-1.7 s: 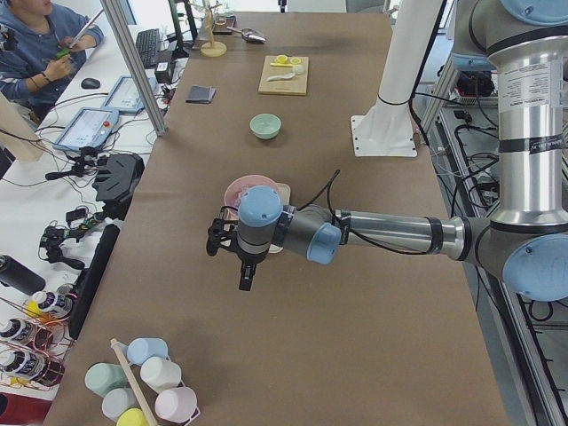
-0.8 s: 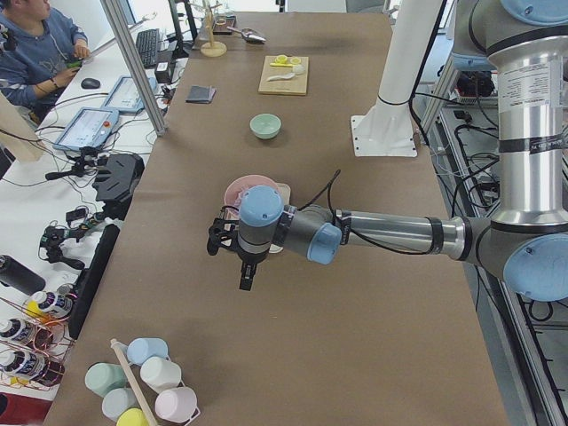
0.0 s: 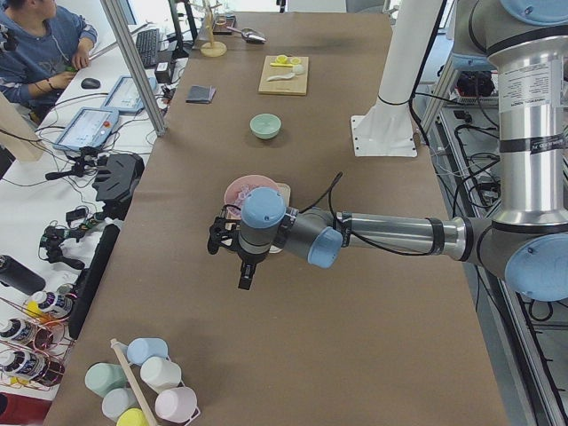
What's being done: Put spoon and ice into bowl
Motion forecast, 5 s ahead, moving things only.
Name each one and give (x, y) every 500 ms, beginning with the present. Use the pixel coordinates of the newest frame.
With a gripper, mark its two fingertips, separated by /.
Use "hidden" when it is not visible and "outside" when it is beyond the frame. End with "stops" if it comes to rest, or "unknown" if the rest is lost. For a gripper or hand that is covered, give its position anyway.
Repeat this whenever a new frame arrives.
robot's left gripper: (245, 282)/(252, 252) (246, 279)/(254, 250) (249, 273)/(257, 244) (249, 271)/(257, 243) (238, 249)/(243, 222) (234, 218)/(238, 194) (240, 196)/(239, 174) (251, 186)/(248, 168) (258, 195)/(255, 180) (264, 197)/(262, 185) (265, 198)/(264, 186)
robot's right gripper: (283, 11)/(279, 4) (283, 11)/(279, 4) (283, 12)/(279, 5) (281, 13)/(276, 7) (276, 18)/(272, 12) (270, 24)/(269, 17) (267, 31)/(267, 24) (267, 35)/(267, 28) stops

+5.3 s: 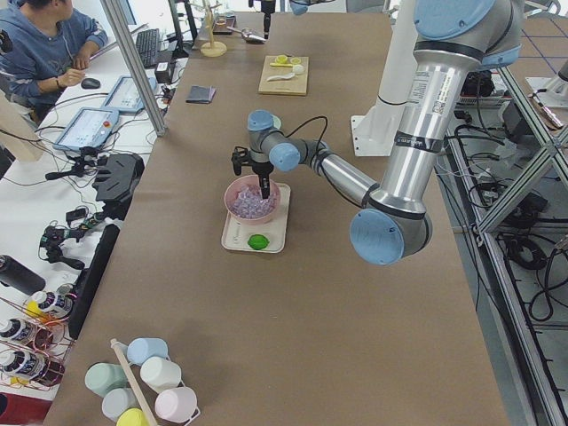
clear ice cube: (265, 198) (265, 198) (264, 195) (261, 190) (258, 185) (254, 167) (251, 148) (254, 135) (258, 131) (261, 131) (264, 130)
robot's left gripper: (265, 198)/(264, 187) (265, 198)/(264, 189) (264, 194)/(264, 189) (263, 191)/(262, 186) (259, 187)/(259, 182) (252, 171)/(252, 166) (251, 150)/(251, 146) (256, 135)/(256, 131) (256, 129)/(256, 125) (260, 126)/(259, 122) (264, 124)/(263, 120)
robot's right gripper: (267, 38)/(268, 31) (267, 38)/(268, 31) (267, 39)/(268, 32) (265, 42)/(266, 35) (262, 55)/(263, 47) (265, 68)/(266, 60) (271, 75)/(271, 68) (274, 77)/(274, 72) (277, 78)/(276, 73) (279, 77)/(279, 76) (280, 78)/(280, 77)

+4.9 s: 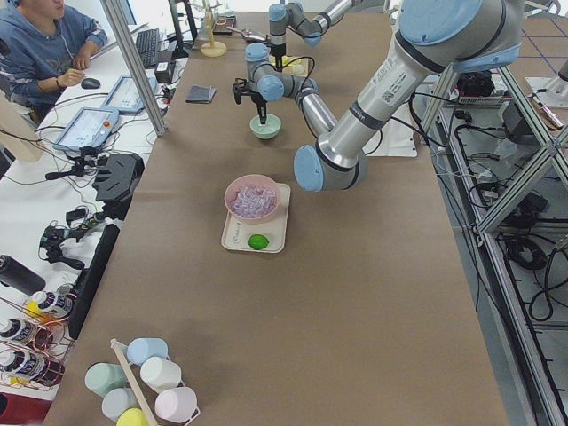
robot's left gripper: (263, 124)/(262, 120) (266, 122)/(266, 119) (266, 126)/(265, 114) (261, 150)/(262, 131) (256, 161)/(259, 141) (256, 162)/(258, 142) (248, 172)/(251, 151) (245, 217)/(253, 194) (260, 267)/(272, 243) (263, 278)/(273, 252) (266, 283)/(275, 256)
robot's right gripper: (280, 78)/(280, 77) (277, 75)/(277, 74) (268, 78)/(268, 77) (261, 93)/(262, 92) (252, 110)/(253, 108) (253, 113)/(257, 110) (259, 79)/(264, 73) (264, 48)/(265, 41) (273, 21)/(271, 14) (278, 12)/(276, 5) (280, 11)/(277, 4)

